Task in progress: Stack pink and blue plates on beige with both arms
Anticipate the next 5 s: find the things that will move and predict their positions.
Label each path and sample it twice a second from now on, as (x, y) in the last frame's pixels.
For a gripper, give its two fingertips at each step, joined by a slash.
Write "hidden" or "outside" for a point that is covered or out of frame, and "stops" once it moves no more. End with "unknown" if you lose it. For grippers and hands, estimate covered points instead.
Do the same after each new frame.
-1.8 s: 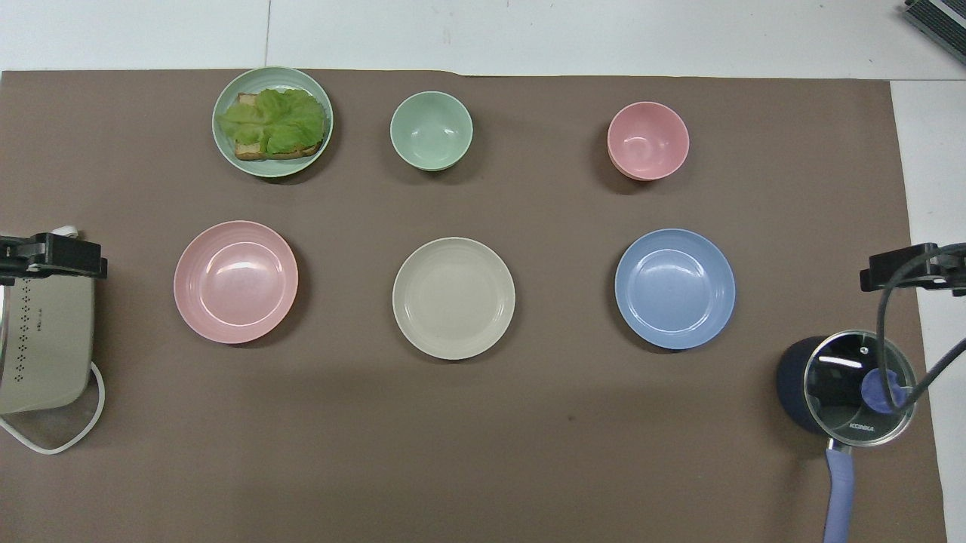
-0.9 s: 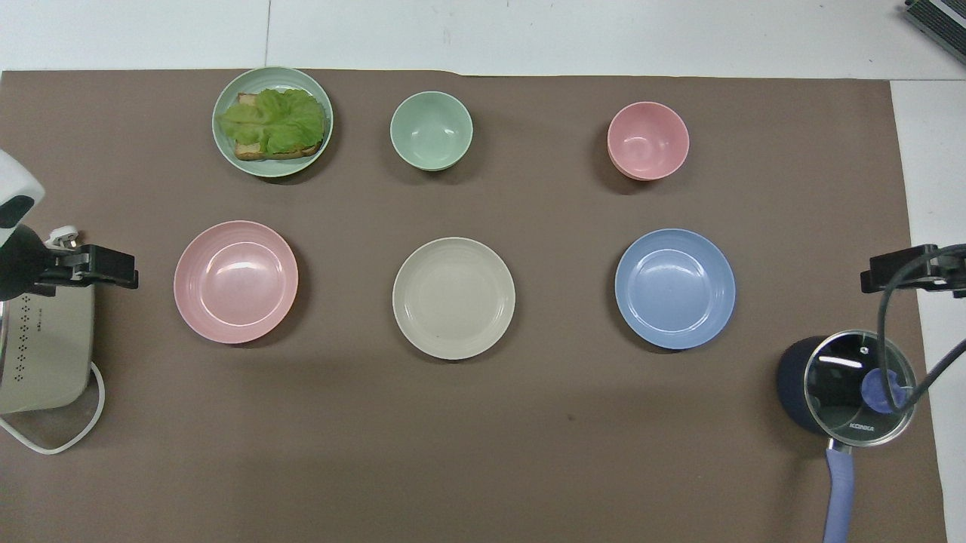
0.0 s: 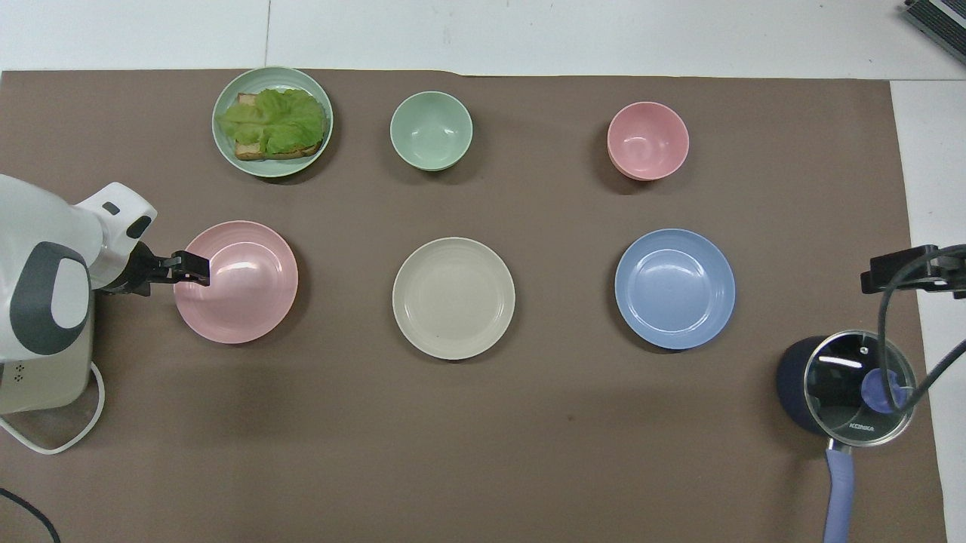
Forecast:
pink plate: (235, 282) (235, 282) (237, 282) (244, 284) (271, 281) (347, 273) (420, 280) (453, 291) (453, 295) stops
robot's left gripper: (203, 278)/(148, 288) (201, 285)/(148, 297) (191, 298)/(172, 303) (182, 303)/(179, 303) (192, 296)/(190, 297) (282, 292)/(280, 294) (360, 300)/(358, 301) (396, 313)/(394, 314) (401, 313)/(391, 318) (410, 297)/(363, 321) (311, 255)/(256, 275)

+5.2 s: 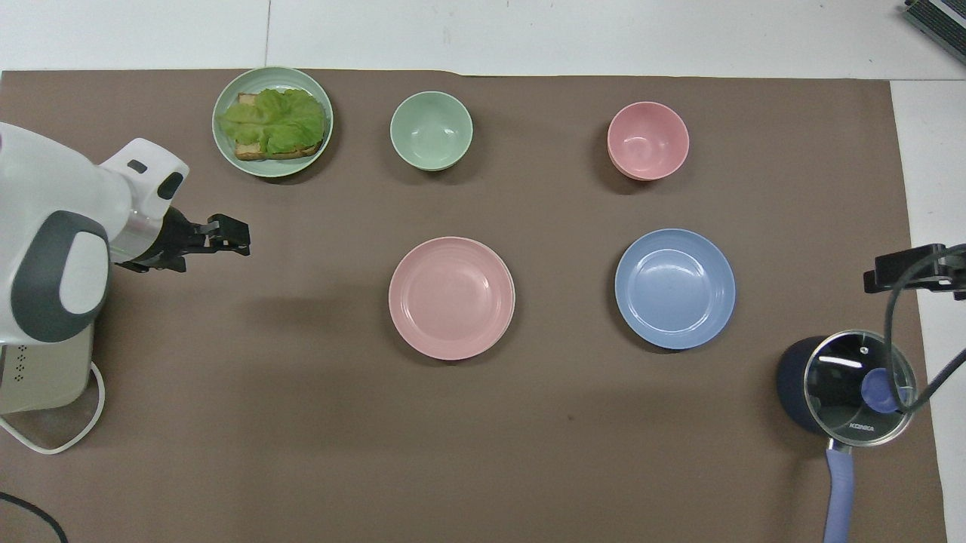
robot's left gripper: (239, 247)/(180, 263) (163, 243)/(96, 251) (115, 234)/(36, 241) (95, 240)/(9, 248) (90, 240)/(4, 249) stops
robot's right gripper: (956, 289)/(872, 283) (956, 289)/(872, 283) (956, 289)/(872, 283) (955, 289)/(872, 283) (956, 289)/(872, 283) (956, 289)/(872, 283) (956, 290)/(872, 283) (956, 290)/(872, 283) (933, 283)/(853, 276) (821, 267)/(760, 264) (771, 289)/(719, 288)

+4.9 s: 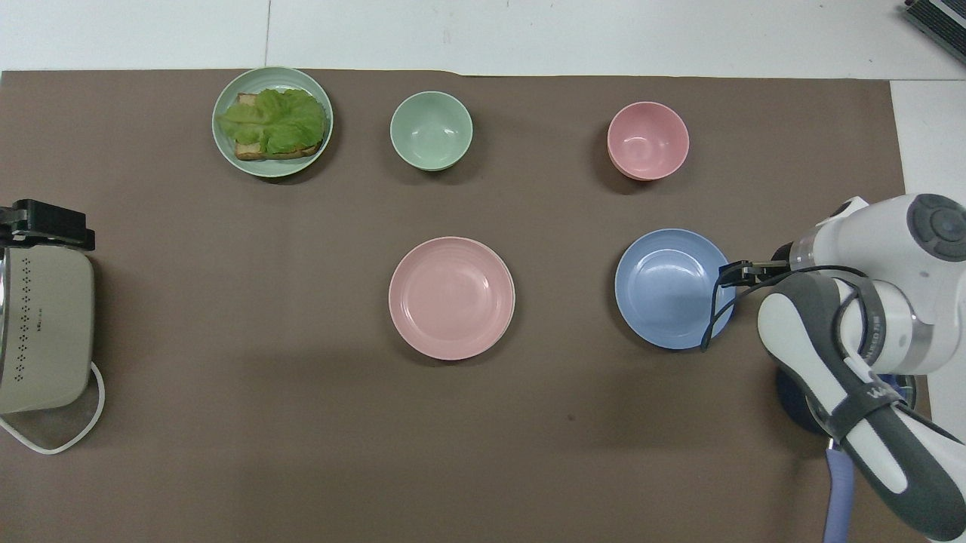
blue plate: (675, 288) (675, 288) (675, 288) (674, 279) (648, 273) (573, 271) (497, 272) (460, 283) (454, 293) stops
robot's right gripper: (777, 283)/(724, 281) (761, 297)/(711, 295) (733, 298)/(712, 296) (735, 279)/(732, 279) (717, 265)/(714, 265) (637, 263)/(634, 263) (555, 273)/(551, 273) (520, 283)/(516, 283) (514, 293)/(511, 293) (516, 296)/(512, 296) (531, 295)/(502, 294)

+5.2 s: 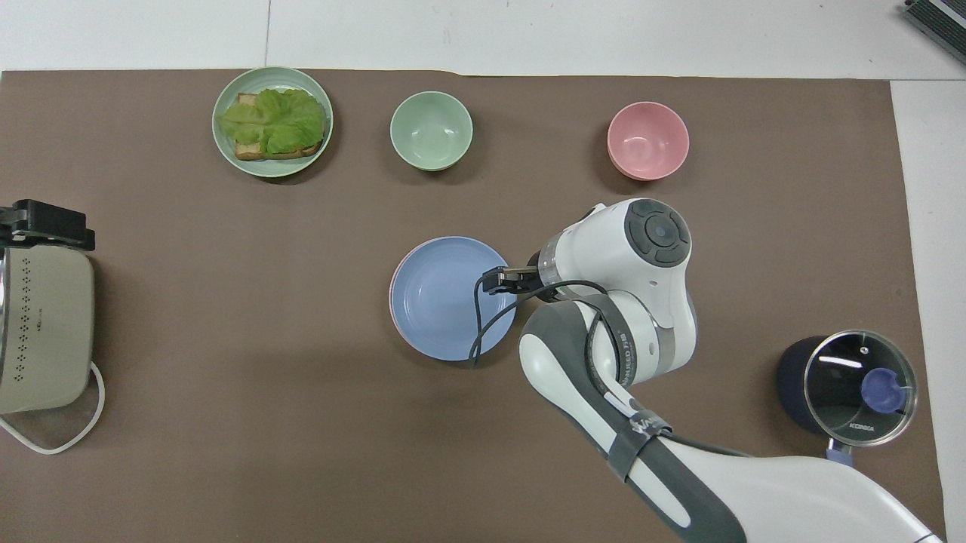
robot's right gripper: (543, 288)/(495, 287) (632, 248)/(575, 247) (673, 233)/(610, 228) (748, 246)/(673, 236) (827, 275)/(745, 261) (953, 287)/(867, 275) (950, 289)/(863, 280) (948, 291)/(861, 289) stops

